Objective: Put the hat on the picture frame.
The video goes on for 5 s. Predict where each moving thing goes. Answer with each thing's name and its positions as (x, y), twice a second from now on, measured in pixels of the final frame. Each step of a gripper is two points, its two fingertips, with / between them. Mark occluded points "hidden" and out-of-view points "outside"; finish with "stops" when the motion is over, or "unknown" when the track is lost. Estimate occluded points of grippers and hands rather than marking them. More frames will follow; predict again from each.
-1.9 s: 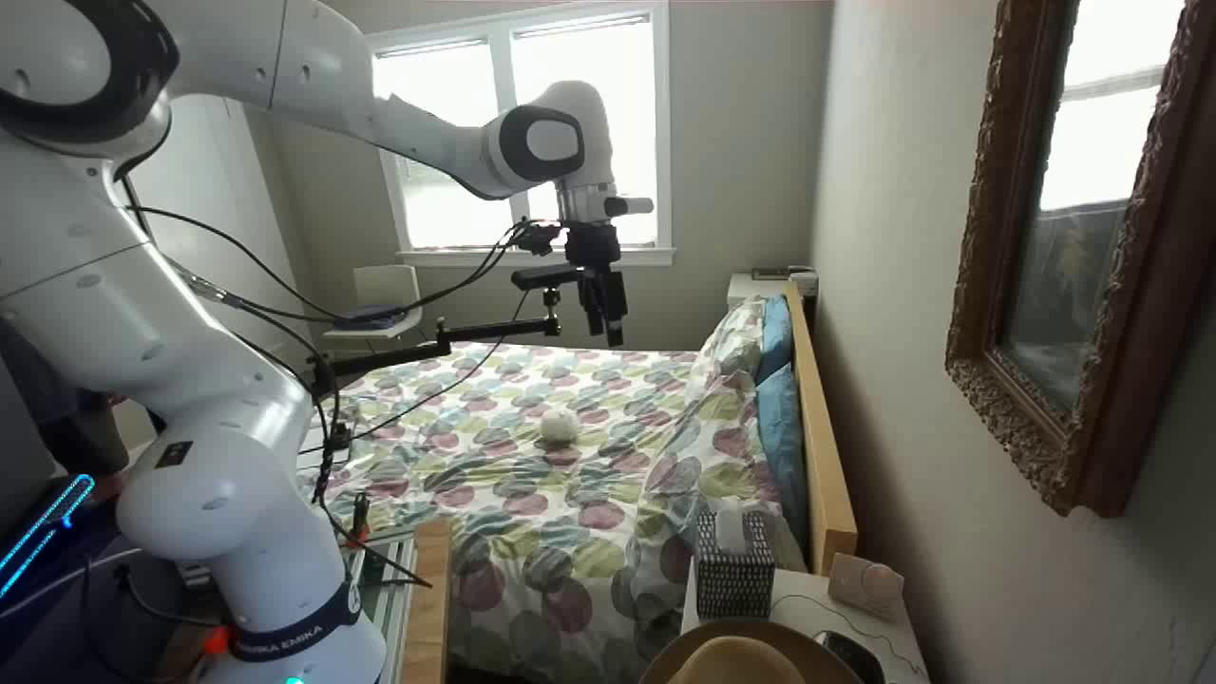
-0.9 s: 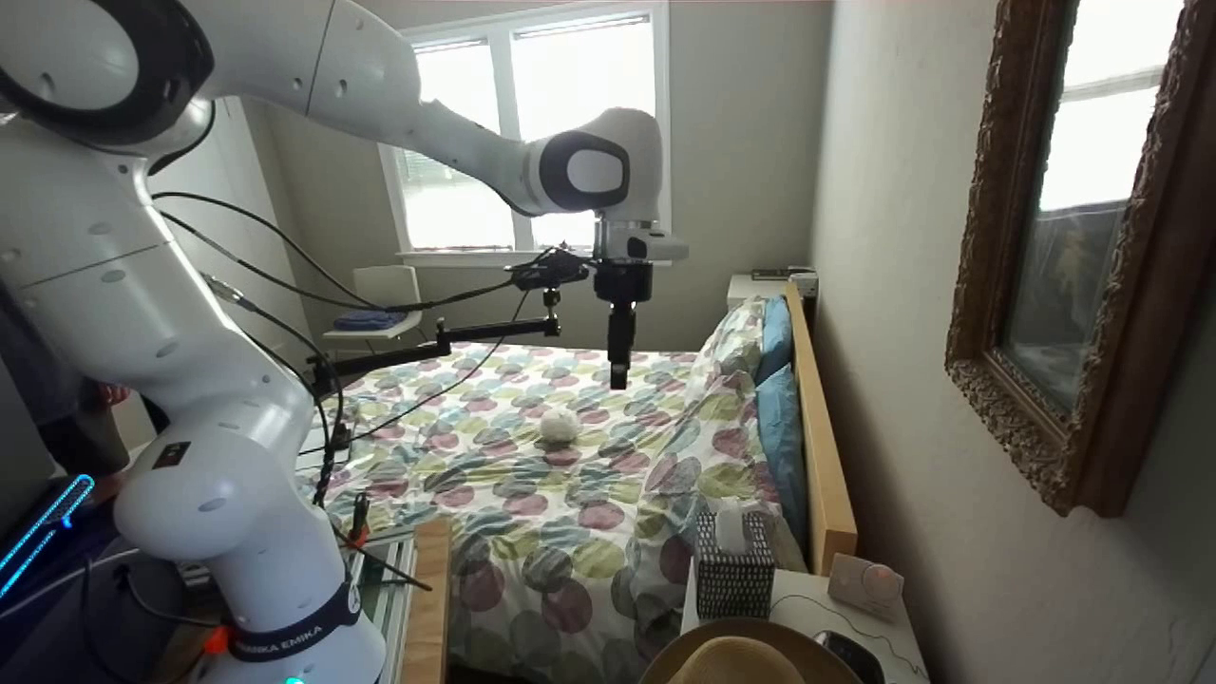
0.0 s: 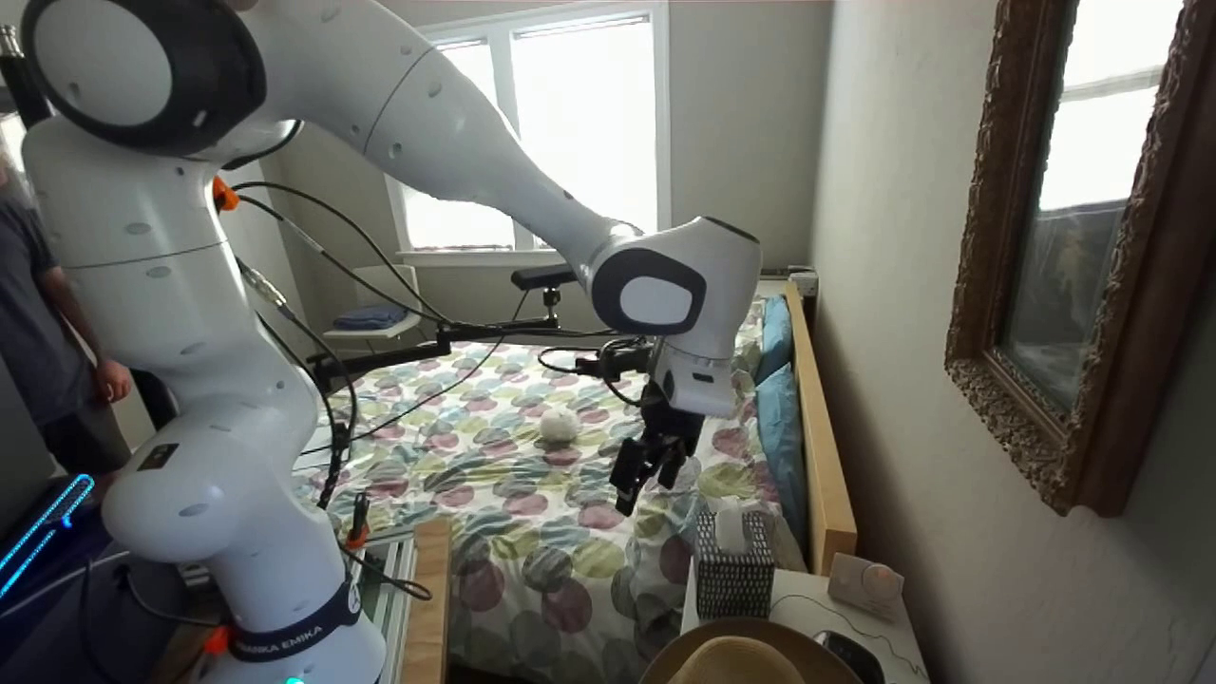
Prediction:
brown straw hat: (749, 673) (749, 673) (749, 673) (749, 673) (749, 673) (749, 673) (749, 673) (751, 672) (765, 669) (790, 670) (838, 661)
gripper: (626, 512)/(665, 488) (626, 521)/(667, 497) (658, 573)/(708, 550) (710, 634)/(766, 606) (732, 668)/(789, 637) (741, 682)/(794, 651) outside/(796, 667) outside/(793, 679) outside outside (812, 674)/(817, 671)

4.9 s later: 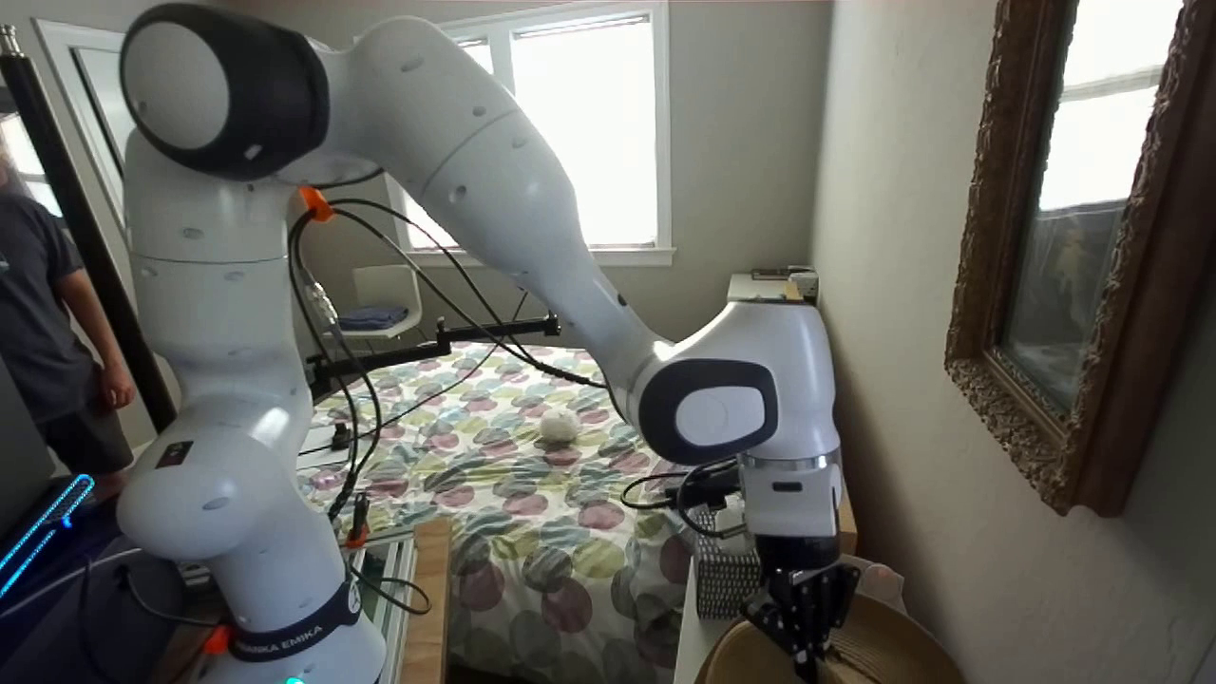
brown straw hat: (832, 665) (873, 638) (889, 582) (923, 509) (997, 406) (1064, 296) (1095, 168) (1110, 65) (1122, 37) (1128, 7) (1125, 23)
gripper: (811, 679)/(815, 676) (821, 621)/(827, 617) (817, 527)/(822, 523) (805, 468)/(809, 464) (871, 397)/(875, 392) (966, 195)/(968, 191) (1005, 39)/(1005, 35) outside outside outside outside

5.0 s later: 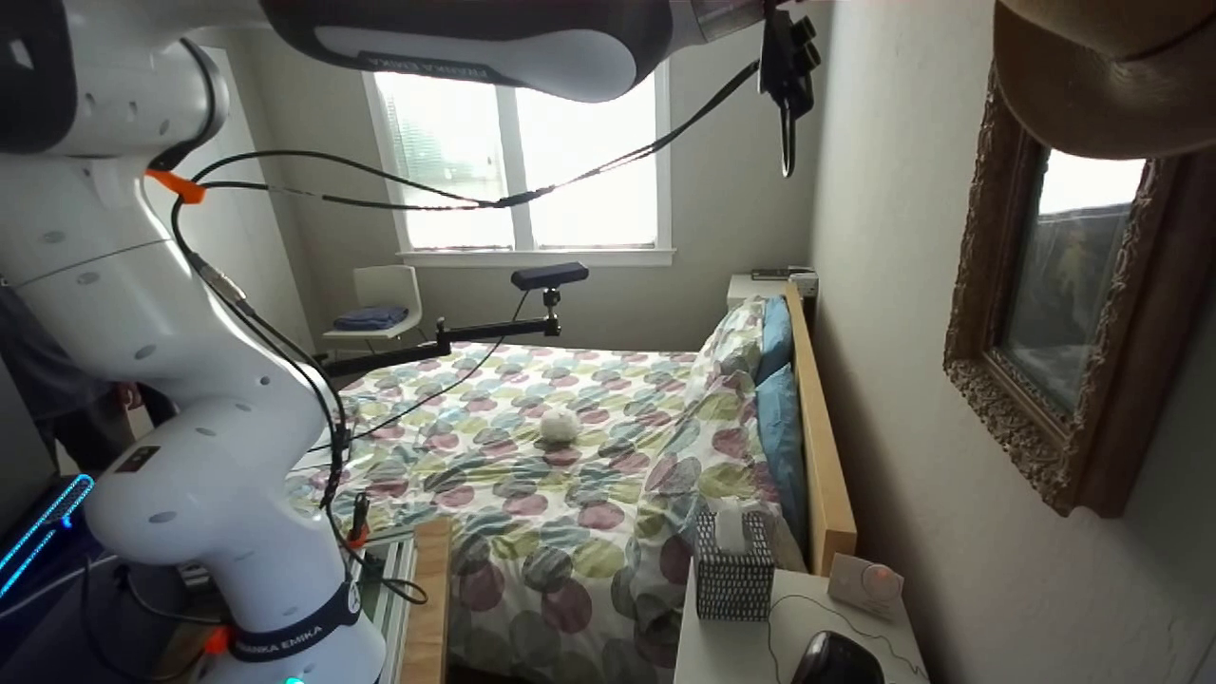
brown straw hat: (1125, 23) (1123, 34) (1123, 32) (1128, 29) (1108, 46) (1094, 57) stops
gripper: outside outside outside outside outside outside outside outside (894, 119)/(885, 128) (824, 246)/(808, 255) (735, 319)/(718, 317)

